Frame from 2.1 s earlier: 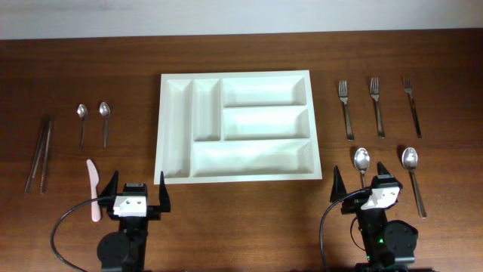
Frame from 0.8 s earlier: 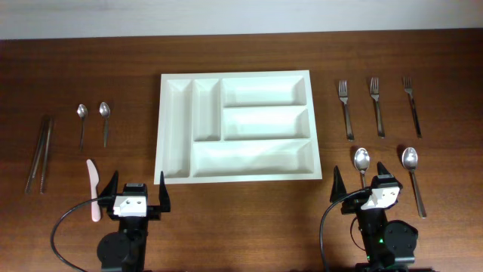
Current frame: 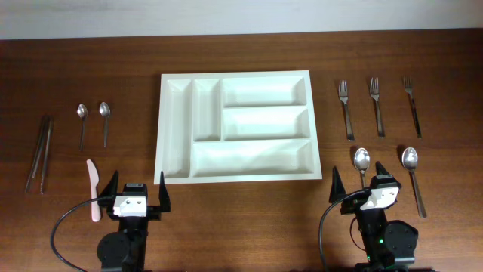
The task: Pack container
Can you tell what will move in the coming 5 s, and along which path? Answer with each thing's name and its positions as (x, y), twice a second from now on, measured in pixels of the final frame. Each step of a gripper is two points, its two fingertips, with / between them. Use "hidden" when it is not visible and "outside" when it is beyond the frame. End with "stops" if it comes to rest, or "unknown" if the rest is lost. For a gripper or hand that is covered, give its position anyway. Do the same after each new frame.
robot's right gripper: (336, 168)/(376, 163) (350, 159)/(393, 156) (347, 153)/(389, 148) (346, 126)/(386, 121) (333, 114)/(367, 109) (348, 111)/(381, 109) (334, 115)/(365, 110) (332, 115)/(362, 110) (331, 115)/(360, 110) (330, 111)/(360, 106) (337, 111)/(357, 107)

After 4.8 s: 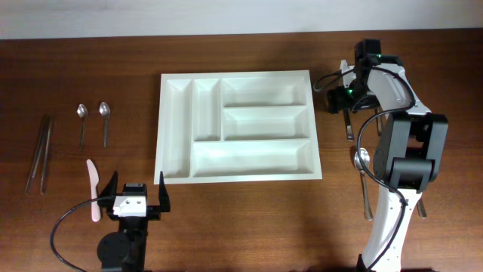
silver fork: (346, 110) (348, 110) (349, 110) (351, 109) (352, 109) (356, 100) (347, 84) (316, 101) (284, 118) (266, 128) (266, 128)
robot's right gripper: (332, 111)/(358, 107) (344, 110)/(357, 108) (347, 110)/(355, 109) (348, 110)/(354, 109) (350, 109)/(352, 109) (352, 102)/(355, 102) (342, 80)/(343, 79) (294, 95)/(295, 93) (267, 113)/(268, 111) (265, 124)/(266, 122) (279, 108)/(303, 84)

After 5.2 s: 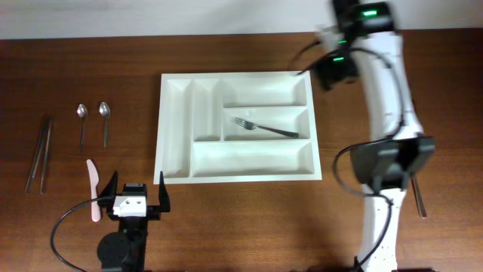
robot's right gripper: (324, 87)/(357, 71) (361, 66)/(397, 61) (368, 77)/(400, 77) (361, 92)/(391, 93) (360, 101)/(390, 101) (358, 109)/(387, 108) (364, 109)/(387, 108) (371, 109)/(383, 108) (374, 108)/(380, 108) stops

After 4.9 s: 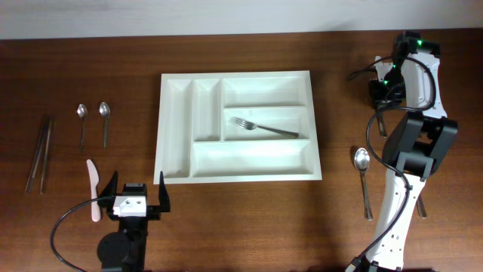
silver fork: (379, 107) (380, 105) (366, 94) (323, 91) (279, 95) (260, 101) (269, 110) (284, 121) stops
robot's right gripper: (376, 107)/(379, 107) (377, 105)/(377, 105) (362, 92)/(362, 92) (325, 83)/(325, 83) (266, 99)/(266, 99) (258, 102)/(258, 101) (264, 106)/(264, 104) (275, 103)/(275, 97) (293, 109)/(303, 79) (337, 93)/(366, 78) (397, 83)/(433, 78)

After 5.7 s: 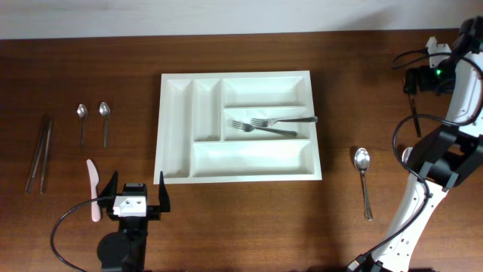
dark slim fork: (413, 107) (413, 107) (413, 107) (413, 107) (413, 107) (412, 107) (404, 103) (373, 87) (335, 76) (281, 89) (268, 108)
robot's right gripper: (405, 90)/(439, 88) (397, 102)/(427, 101) (395, 109)/(426, 106) (403, 105)/(420, 103) (408, 105)/(415, 104) (412, 105)/(412, 105) (410, 102)/(410, 102) (379, 82)/(379, 82) (325, 70)/(325, 69) (271, 86)/(271, 86) (266, 112)/(266, 112)

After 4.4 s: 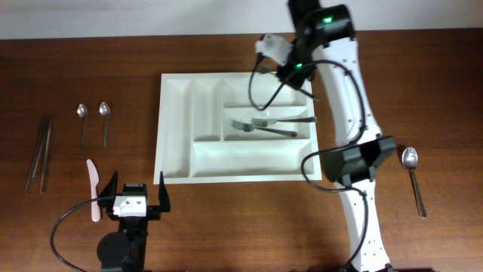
dark slim fork: (288, 84) (267, 105) (269, 121) (265, 128) stops
robot's right gripper: (278, 81)/(278, 81) (265, 108)/(265, 108) (270, 119)/(271, 117) (280, 117)/(282, 113) (314, 114)/(321, 108) (323, 110)/(323, 110) (323, 117)/(323, 117) (321, 122)/(321, 122) (316, 122)/(316, 122) (319, 119)/(319, 119) (324, 125)/(324, 125)

